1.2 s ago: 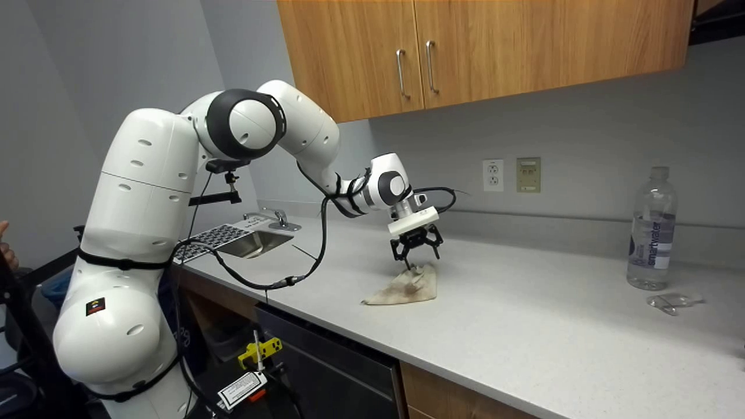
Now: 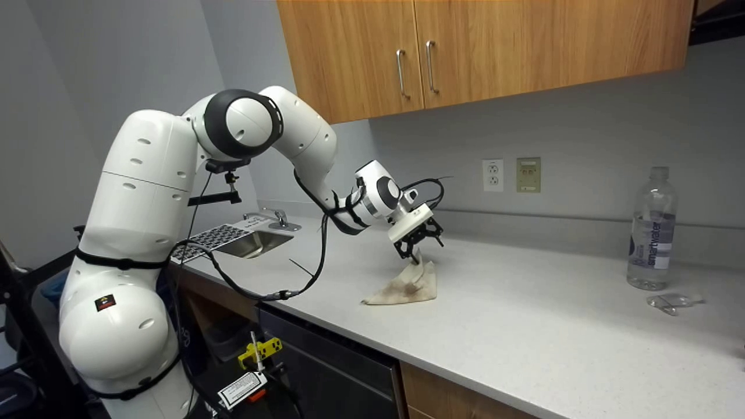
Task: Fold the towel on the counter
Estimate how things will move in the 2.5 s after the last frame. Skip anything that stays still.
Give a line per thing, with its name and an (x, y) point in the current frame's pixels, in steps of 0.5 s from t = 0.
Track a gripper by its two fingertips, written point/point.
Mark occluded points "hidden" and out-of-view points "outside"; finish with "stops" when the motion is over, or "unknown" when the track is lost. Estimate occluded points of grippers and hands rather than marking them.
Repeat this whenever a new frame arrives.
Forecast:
gripper: (441, 246)/(419, 262) (435, 249)/(412, 264) (433, 261)/(405, 273) (418, 258)/(387, 266) (410, 246)/(379, 250) (403, 239)/(372, 242)

